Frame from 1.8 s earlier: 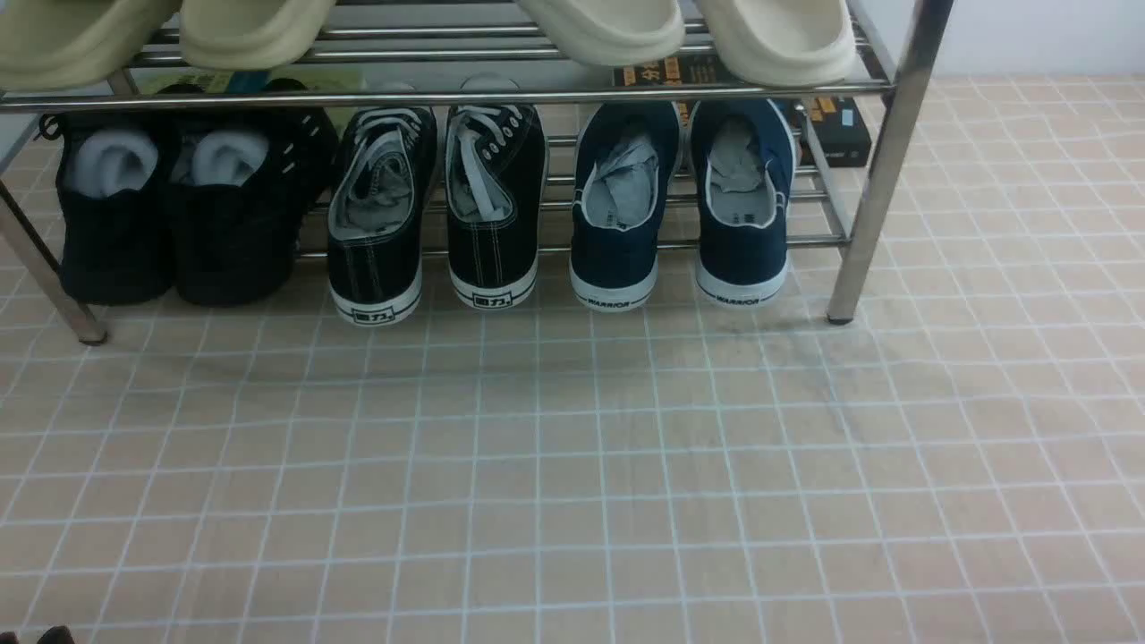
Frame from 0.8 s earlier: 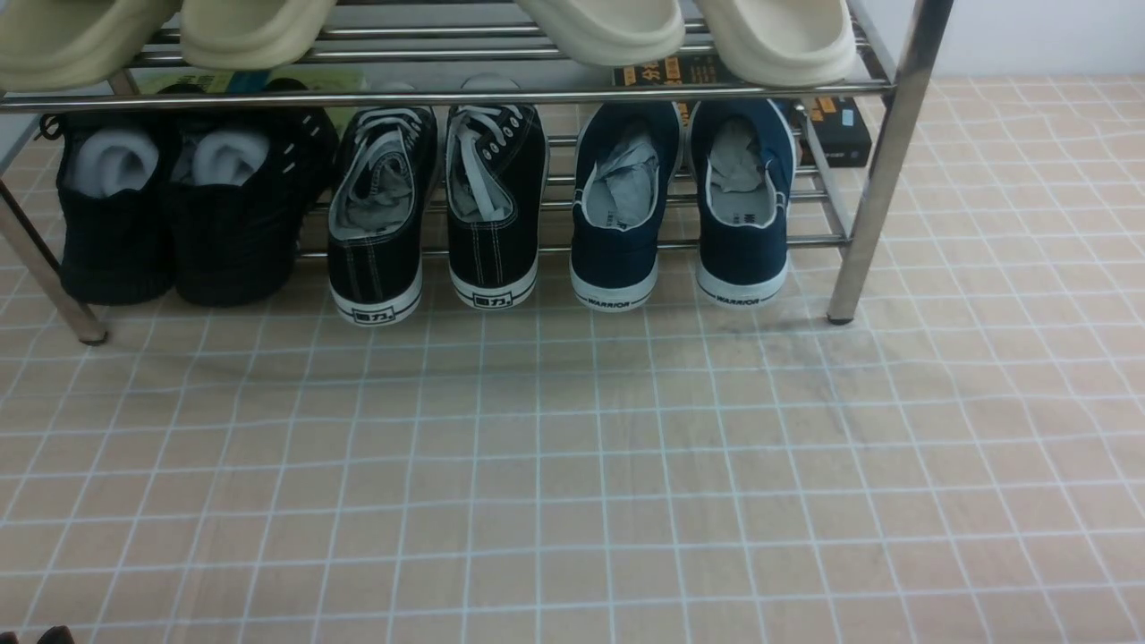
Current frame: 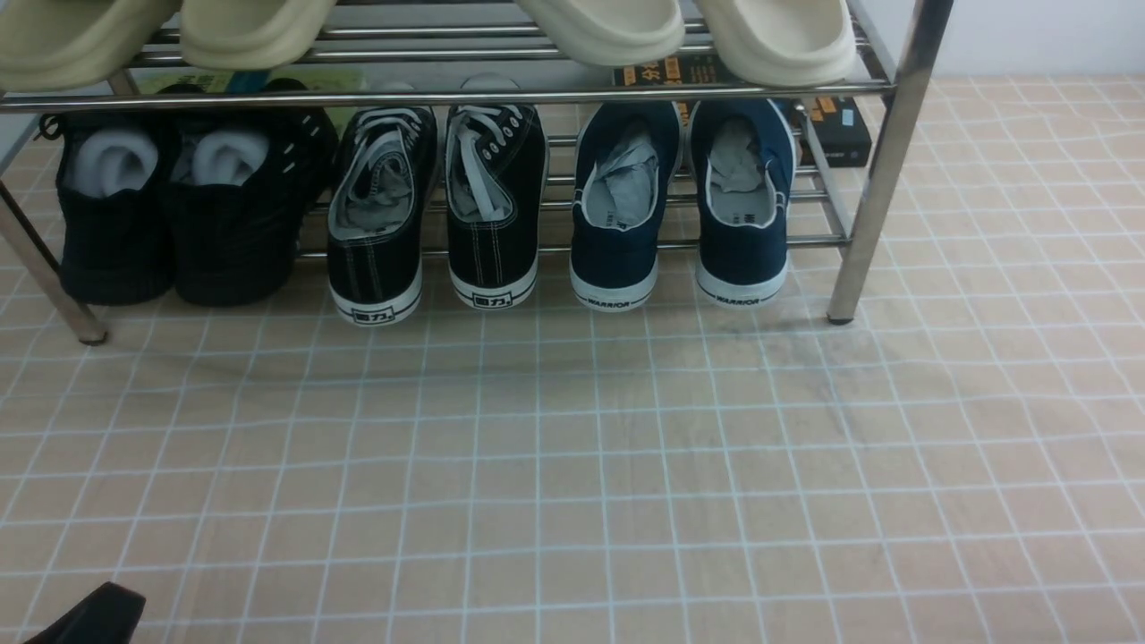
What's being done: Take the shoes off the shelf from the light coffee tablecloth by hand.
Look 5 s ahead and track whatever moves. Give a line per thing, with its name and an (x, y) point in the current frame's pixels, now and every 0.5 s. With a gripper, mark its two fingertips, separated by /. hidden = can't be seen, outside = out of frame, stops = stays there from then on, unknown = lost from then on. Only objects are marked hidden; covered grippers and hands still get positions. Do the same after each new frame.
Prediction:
black canvas sneaker: (381, 207) (381, 207) (381, 207) (381, 207) (381, 207) (351, 212) (285, 290) (220, 438) (244, 457) (274, 459) (302, 464)
robot's left gripper: (110, 633)/(122, 606) (34, 537)/(36, 533) (66, 378)/(71, 375) (277, 230)/(335, 216) (311, 219)/(365, 208) (328, 232)/(329, 232) (206, 233)/(208, 232) (101, 508)/(103, 507) (180, 509)/(181, 508) (216, 552)/(218, 551) (254, 486)/(257, 485)

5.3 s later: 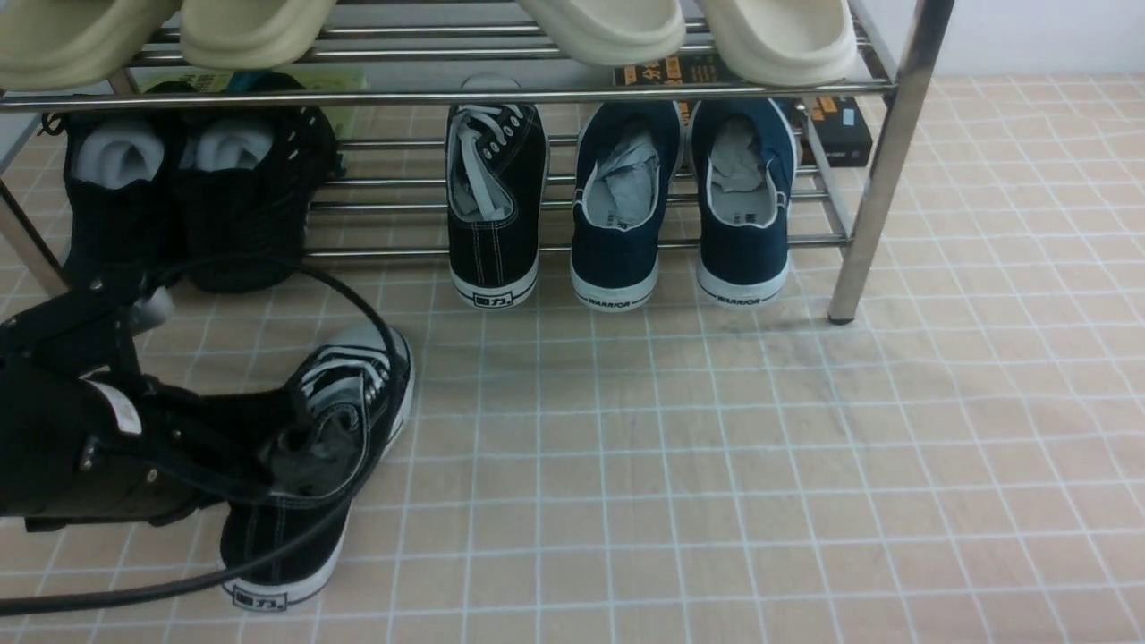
black canvas sneaker: (318, 467) (300, 465) (284, 463) stops
black canvas sneaker: (494, 197) (494, 197) (494, 197) (494, 197) (494, 197) (494, 197) (494, 197) (494, 197) (512, 214) (477, 342) (445, 394)
robot's left gripper: (251, 470)/(254, 468) (224, 457)/(228, 456) (158, 459)/(221, 439) (32, 452)/(38, 449) (34, 463)/(34, 463) (43, 444)/(47, 443) (39, 444)/(65, 436) (46, 440)/(84, 427) (32, 436)/(74, 423) (24, 435)/(70, 422) (21, 437)/(70, 423)
robot's right gripper: outside outside outside outside outside (766, 447)/(772, 445) (459, 257)/(513, 238) (419, 238)/(465, 213) (467, 262)/(471, 261) (410, 342)/(414, 339) (391, 421)/(395, 417)

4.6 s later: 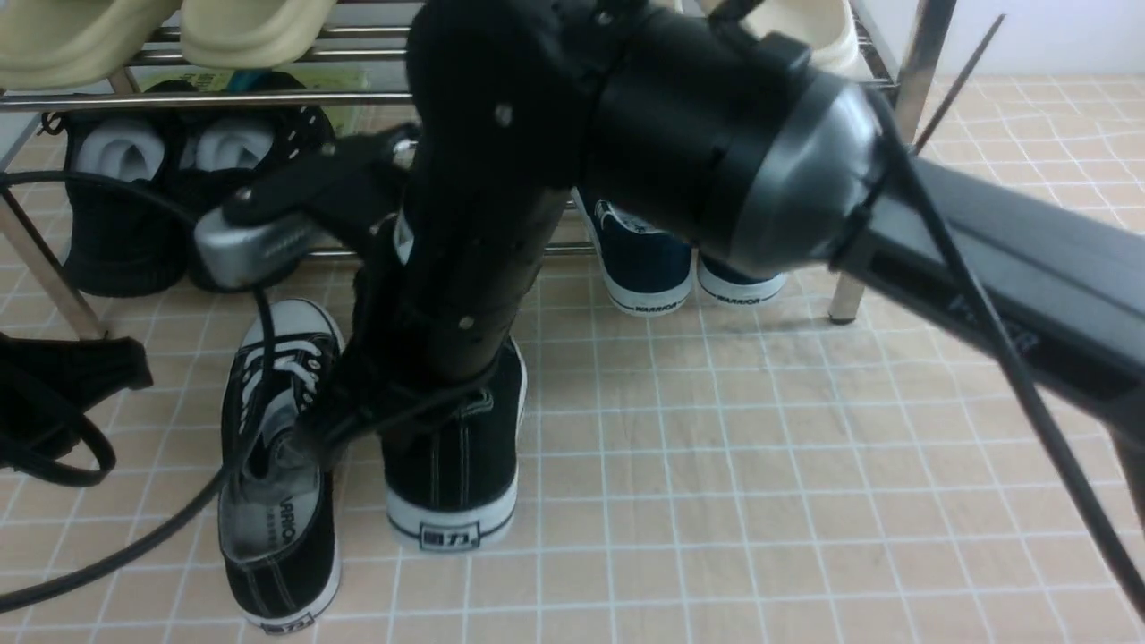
black canvas sneaker: (456, 394) (441, 394) (426, 394) (426, 417) stops
robot's left gripper: (23, 437)/(69, 423) (21, 438)/(71, 423) (19, 438)/(71, 422) (20, 438)/(72, 422) (25, 441)/(75, 426) (28, 455)/(57, 446) (22, 445)/(22, 445) outside outside outside outside
robot's right gripper: (395, 423)/(399, 420) (372, 408)/(376, 405) (368, 448)/(375, 442) (392, 430)/(442, 387) (576, 123)/(576, 123) (1131, 273)/(1132, 272) (1063, 414)/(1065, 411) (1060, 415)/(1063, 410) (1074, 413)/(1079, 406) outside outside

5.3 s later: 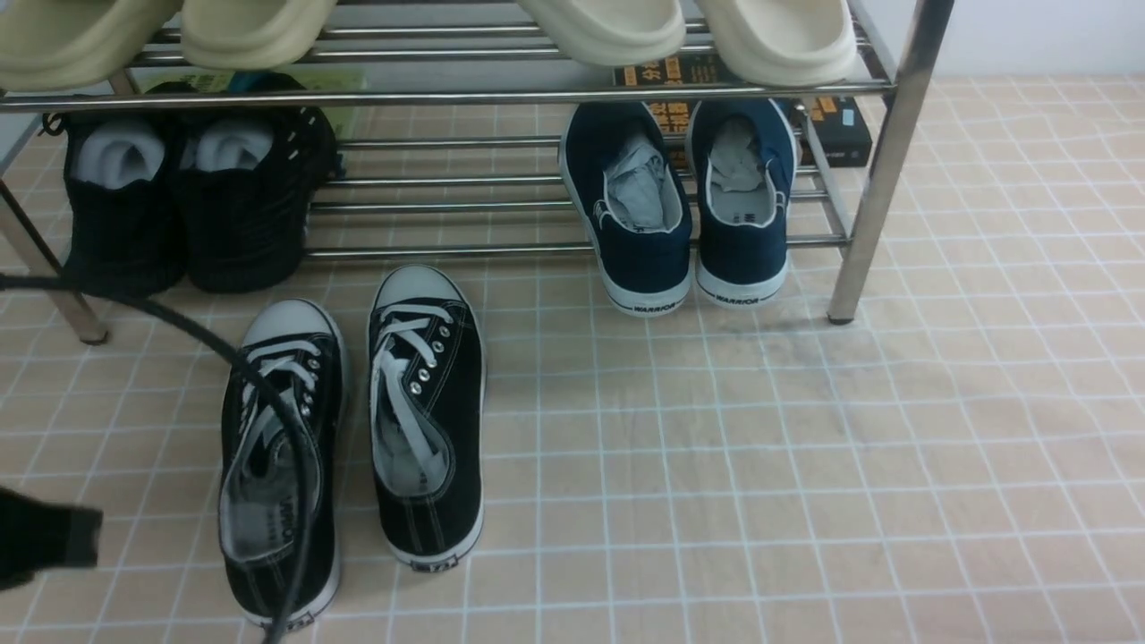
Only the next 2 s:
robot's left gripper: (13, 551)/(18, 550) (118, 411)/(122, 410) (101, 401)/(108, 401) (66, 616)/(75, 615) outside

